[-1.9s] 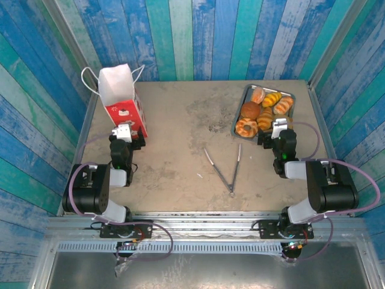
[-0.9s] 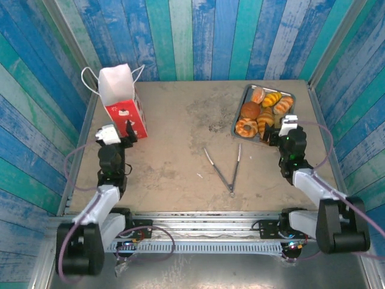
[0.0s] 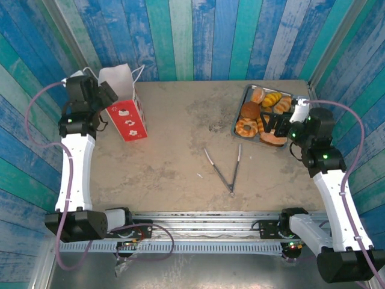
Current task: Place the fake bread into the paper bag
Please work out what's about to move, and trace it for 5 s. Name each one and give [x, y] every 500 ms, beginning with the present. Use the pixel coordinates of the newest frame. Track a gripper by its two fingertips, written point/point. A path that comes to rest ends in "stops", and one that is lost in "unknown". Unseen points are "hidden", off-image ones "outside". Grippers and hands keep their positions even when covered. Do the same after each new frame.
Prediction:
red paper bag: [123, 104] [123, 104] [123, 104] [127, 104] [152, 96] [163, 104] [168, 105] stops
robot's left gripper: [88, 100]/[109, 87] [97, 105]/[115, 94] [103, 103]/[111, 99] [109, 98]/[109, 98] [128, 94]/[128, 94] [144, 104]/[144, 104] [137, 105]/[151, 97] [114, 112]/[133, 104] [106, 123]/[124, 113] [101, 125]/[120, 113] [100, 126]/[119, 115]
robot's right gripper: [262, 113]/[283, 114] [261, 115]/[281, 115] [261, 115]/[282, 114] [265, 114]/[286, 115] [275, 117]/[297, 122] [284, 135]/[300, 145] [267, 136]/[283, 142] [231, 156]/[252, 153] [220, 179]/[241, 173] [218, 180]/[238, 175] [220, 177]/[238, 172]

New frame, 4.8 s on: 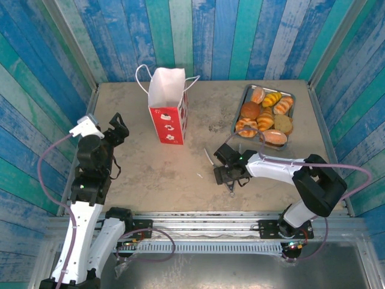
red paper bag: [168, 105] [168, 105] [168, 105] [168, 105] [168, 105] [169, 105] [169, 105] [179, 102] [191, 113] [194, 114] [194, 114]
metal tongs: [227, 170] [231, 167] [243, 159] [259, 138] [270, 121] [268, 123] [267, 125] [268, 125] [268, 125] [266, 119] [261, 110]
robot's left gripper: [100, 126]/[119, 114] [99, 126]/[118, 115] [99, 126]/[119, 115] [109, 114]/[128, 104] [126, 105]/[146, 97] [142, 106]/[153, 101] [150, 98]/[153, 96] [158, 98]/[158, 98] [173, 107]/[173, 107] [161, 105]/[177, 99] [132, 115]/[153, 109]
robot's right gripper: [219, 177]/[239, 172] [223, 177]/[238, 173] [235, 166]/[247, 165] [249, 144]/[261, 144] [265, 124]/[277, 125] [261, 127]/[273, 128] [261, 131]/[273, 131] [262, 130]/[274, 131] [262, 130]/[274, 131] [260, 124]/[272, 124] [255, 116]/[267, 116]

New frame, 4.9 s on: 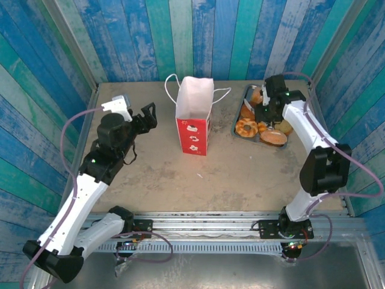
metal tongs: [262, 110] [257, 110] [255, 113] [256, 114] [259, 109] [263, 104] [244, 99] [219, 94] [210, 96] [212, 100] [211, 100]
round brown bun: [250, 110] [250, 110] [250, 110] [250, 110] [252, 103] [254, 94] [231, 85] [201, 76] [193, 80] [198, 86] [202, 102]
robot's left gripper: [133, 110]/[154, 105] [131, 120]/[152, 114] [132, 120]/[153, 115] [133, 120]/[154, 115] [133, 120]/[155, 115] [137, 117]/[157, 112] [155, 110]/[174, 104] [168, 107]/[180, 101] [172, 109]/[181, 104] [171, 109]/[179, 105] [171, 110]/[179, 106]
robot's right gripper: [256, 117]/[269, 117] [253, 118]/[267, 117] [251, 121]/[265, 120] [250, 121]/[263, 120] [252, 121]/[261, 120] [257, 111]/[266, 110] [258, 101]/[269, 100] [224, 93]/[234, 89] [207, 108]/[216, 103] [210, 109]/[220, 104] [210, 110]/[222, 104]

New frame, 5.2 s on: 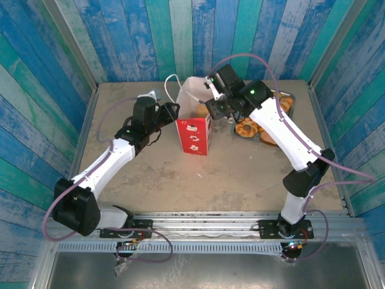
metal tongs: [210, 100] [212, 94] [263, 84] [265, 96] [263, 97] [261, 96] [259, 98] [259, 99] [264, 101] [269, 108] [270, 109]
robot's left gripper: [171, 110]/[179, 106] [169, 111]/[180, 105] [144, 108]/[163, 102] [130, 118]/[150, 112] [131, 123]/[151, 116] [132, 123]/[152, 117] [133, 124]/[153, 117] [133, 125]/[153, 118] [132, 125]/[152, 118] [142, 119]/[161, 113] [153, 114]/[171, 107]
robot's right gripper: [209, 110]/[222, 104] [211, 103]/[224, 97] [256, 92]/[272, 90] [263, 114]/[276, 114] [257, 102]/[268, 103] [258, 101]/[269, 102] [254, 105]/[264, 106] [255, 105]/[263, 105] [260, 105]/[267, 105] [263, 112]/[271, 113] [265, 113]/[273, 114]

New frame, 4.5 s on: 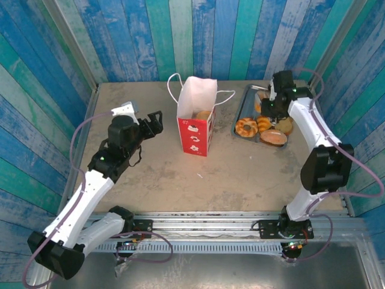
metal tongs: [269, 108] [270, 109] [272, 109] [270, 107] [254, 86] [218, 101] [215, 112] [215, 116] [214, 114] [216, 108] [226, 99]
oval sugar-dusted bread: [262, 102] [263, 99] [264, 96] [261, 92] [241, 64] [200, 85] [199, 102] [200, 107] hidden hidden hidden
robot's left gripper: [142, 119]/[161, 113] [153, 113]/[171, 106] [162, 114]/[180, 107] [171, 108]/[186, 102] [175, 102]/[183, 99] [178, 100]/[180, 99] [177, 102]/[178, 102] [176, 103]/[182, 101] [166, 103]/[181, 98] [145, 118]/[164, 115] [139, 126]/[159, 123]
robot's right gripper: [263, 112]/[271, 112] [265, 113]/[273, 114] [266, 112]/[275, 112] [265, 111]/[274, 111] [251, 93]/[260, 91] [212, 108]/[220, 104] [213, 121]/[221, 117] [212, 125]/[222, 120] [213, 124]/[225, 118] [214, 120]/[226, 115] [221, 107]/[233, 103]

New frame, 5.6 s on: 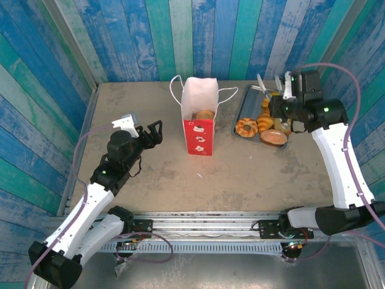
metal tongs: [276, 98] [280, 111] [275, 106] [272, 101] [271, 103] [271, 103] [270, 100] [270, 96] [250, 102] [231, 108] [215, 112]
yellow croissant: [271, 99] [271, 99] [271, 99] hidden hidden hidden hidden [265, 76] [240, 83] [215, 90] [196, 96]
robot's left gripper: [143, 127]/[161, 122] [146, 125]/[163, 121] [147, 126]/[164, 122] [147, 128]/[165, 123] [147, 127]/[165, 123] [147, 128]/[165, 123] [145, 126]/[163, 121] [155, 114]/[172, 109] [174, 111]/[186, 107] [180, 109]/[187, 106] [180, 108]/[185, 106]
robot's right gripper: [270, 105]/[282, 105] [274, 120]/[285, 121] [272, 110]/[283, 111] [265, 107]/[276, 108] [264, 110]/[274, 111] [266, 112]/[272, 112] [265, 108]/[270, 109] [266, 101]/[271, 101] [253, 98]/[258, 97] [223, 113]/[228, 111] [213, 121]/[219, 119]

